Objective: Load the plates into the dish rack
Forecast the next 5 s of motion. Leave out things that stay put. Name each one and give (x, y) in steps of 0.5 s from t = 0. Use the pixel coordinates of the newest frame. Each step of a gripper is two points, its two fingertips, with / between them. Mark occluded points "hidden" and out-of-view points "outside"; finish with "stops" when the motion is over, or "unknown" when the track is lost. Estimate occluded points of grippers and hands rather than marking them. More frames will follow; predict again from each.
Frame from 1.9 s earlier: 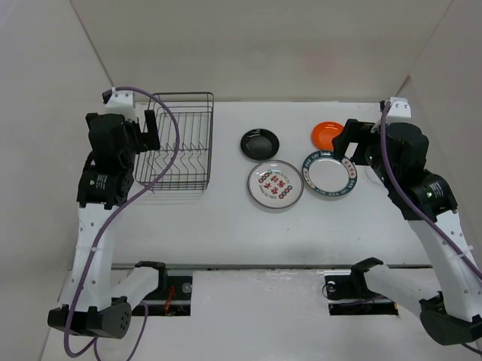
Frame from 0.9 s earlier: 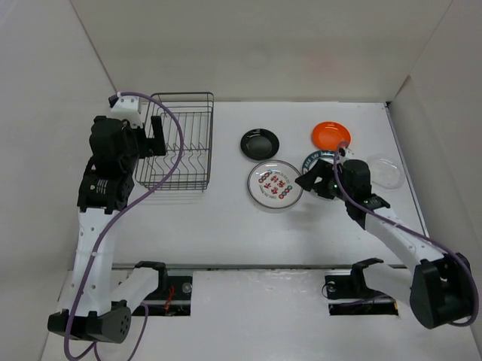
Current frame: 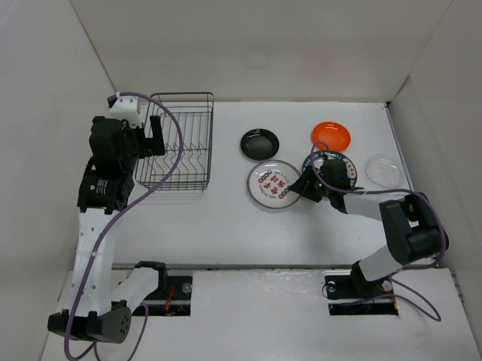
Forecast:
white plate with red characters: (276, 184) (267, 183) (263, 159) (252, 159) (242, 156) (217, 142) (157, 144) (134, 147) (135, 145) (139, 144) (146, 148)
robot's left gripper: (123, 133)/(158, 133) (120, 133)/(156, 133) (151, 129)/(182, 137) (197, 134)/(216, 146) (212, 143)/(221, 151) (204, 142)/(205, 143) (129, 139)/(130, 139) (112, 151)/(113, 151) (116, 147)/(117, 147) (121, 148)/(122, 148) (121, 145)/(136, 144)
robot's right gripper: (289, 188)/(298, 193) (291, 187)/(291, 187) (292, 160)/(292, 160) (280, 160)/(280, 160) (274, 157)/(274, 157) (258, 155)/(272, 151) (260, 154)/(280, 154) (260, 159)/(281, 160) (258, 165)/(279, 165) (261, 162)/(283, 164) (295, 151)/(317, 157)

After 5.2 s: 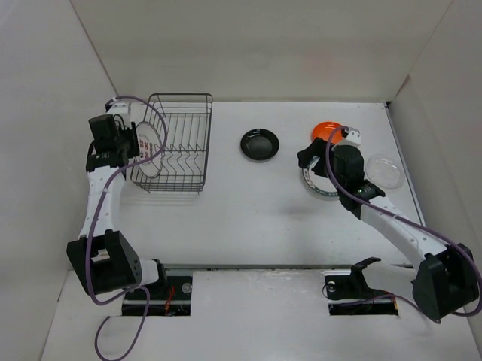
white plate with green rim: (329, 174) (329, 174) (329, 174) (329, 173) (321, 168) (323, 156) (278, 149) (254, 146) (242, 142) (157, 108) (153, 131)
robot's left gripper: (126, 145)/(134, 145) (114, 137)/(145, 137) (115, 120)/(149, 124) (117, 117)/(150, 121) (120, 119)/(152, 123) (136, 114)/(164, 121) (210, 124)/(224, 138) (224, 132)/(233, 141) (225, 136)/(226, 137) (140, 114)/(142, 114) (135, 137)/(136, 137)
robot's right gripper: (299, 152)/(321, 159) (322, 166)/(340, 180) (337, 186)/(349, 202) (334, 191)/(341, 200) (338, 184)/(338, 184) (345, 175)/(345, 175) (300, 156)/(300, 156) (281, 152)/(281, 152) (271, 146)/(287, 144) (276, 145)/(298, 147) (277, 148)/(299, 151)

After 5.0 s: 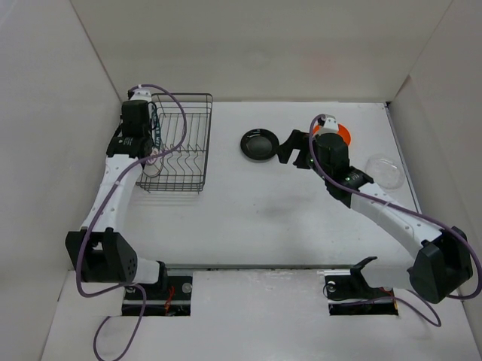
white plate with green rim: (153, 131) (155, 135) (157, 149) stops
black plate: (260, 144) (260, 144) (260, 144) (260, 144) (260, 144) (260, 144) (260, 144) (258, 142) (247, 128) (242, 136) (220, 131)
robot's left gripper: (135, 137)/(136, 137) (139, 141)/(141, 141) (142, 140)/(151, 141) (144, 116)/(175, 120) (162, 120)/(189, 129) (158, 119)/(186, 129) (159, 126)/(186, 135) (165, 128)/(191, 136) (212, 128)/(232, 138) (226, 133)/(230, 135) (214, 130)/(215, 130)
robot's right gripper: (277, 148)/(299, 151) (279, 146)/(301, 150) (279, 149)/(301, 153) (314, 134)/(333, 143) (274, 140)/(288, 147) (276, 142)/(285, 147) (275, 144)/(279, 146) (278, 149)/(278, 149) (267, 126)/(267, 126) (260, 136)/(260, 136) (253, 134)/(266, 135)

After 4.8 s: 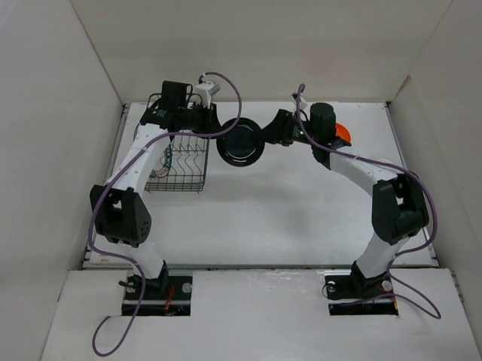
black plate: (241, 141) (184, 114) (175, 136) (173, 136) (171, 140) (175, 152) stops
orange plate: (331, 137) (331, 137) (331, 137) (331, 137) (331, 137) (331, 137) (331, 137) (331, 137) (328, 136) (315, 137) (263, 137)
robot's left gripper: (225, 134)/(225, 134) (166, 113)/(167, 113) (160, 132)/(161, 132) (159, 132)/(160, 132) (157, 135)/(158, 135) (155, 139)/(164, 139) (155, 129)/(184, 132) (172, 117)/(201, 122) (174, 119)/(203, 125) (175, 120)/(203, 126) (208, 117)/(231, 125)
robot's right gripper: (254, 136)/(262, 137) (259, 137)/(275, 141) (262, 141)/(279, 144) (265, 144)/(282, 148) (264, 144)/(281, 149) (267, 143)/(284, 148) (323, 131)/(341, 142) (338, 140)/(352, 151) (339, 139)/(348, 147) (336, 146)/(336, 146) (267, 125)/(267, 125)

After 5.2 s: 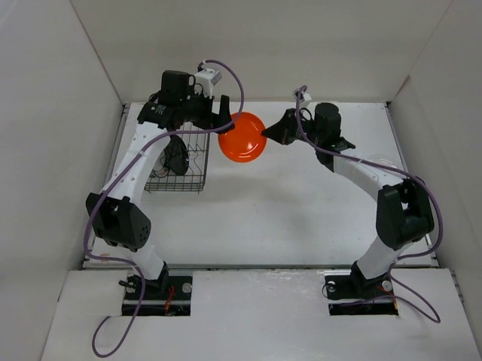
orange plate: (242, 137) (241, 136) (205, 120) hidden hidden (182, 147) (185, 155) stops
robot's left gripper: (213, 117)/(234, 126) (225, 123)/(226, 123) (186, 113)/(187, 113) (153, 126)/(154, 126) (160, 128)/(161, 128) (167, 133)/(168, 133) (167, 135)/(178, 137) (185, 116)/(212, 127) (197, 117)/(221, 133) (201, 119)/(223, 136) (201, 126)/(223, 144)
robot's right gripper: (262, 132)/(262, 132) (260, 130)/(260, 130) (257, 124)/(273, 124) (263, 130)/(283, 133) (268, 134)/(289, 137) (271, 136)/(292, 139) (295, 136)/(316, 142) (375, 145)/(392, 165) (374, 176)/(384, 198) (376, 176)/(385, 197) (377, 173)/(383, 194)

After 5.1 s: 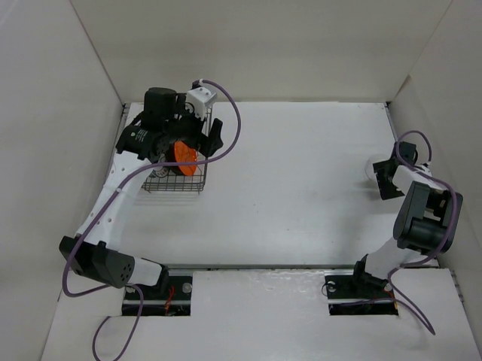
clear glass plate: (385, 171) (377, 168) (369, 165) (326, 148) (269, 135) (255, 138) (202, 117) (190, 135) (193, 147) (193, 151) (194, 156)
robot's left gripper: (201, 126)/(223, 144) (199, 126)/(220, 143) (198, 128)/(220, 144) (210, 125)/(232, 137) (231, 131)/(249, 141) (240, 134)/(241, 135) (187, 116)/(190, 116) (177, 136)/(179, 136) (181, 141)/(183, 141) (182, 146)/(184, 146) (180, 149)/(195, 150)
robot's right gripper: (378, 174)/(383, 194) (379, 182)/(382, 192) (379, 183)/(379, 183) (330, 150)/(330, 150) (288, 136)/(288, 136) (264, 139)/(280, 136) (273, 136)/(296, 139) (278, 139)/(301, 144) (282, 138)/(305, 143) (285, 137)/(308, 143) (286, 136)/(309, 142)

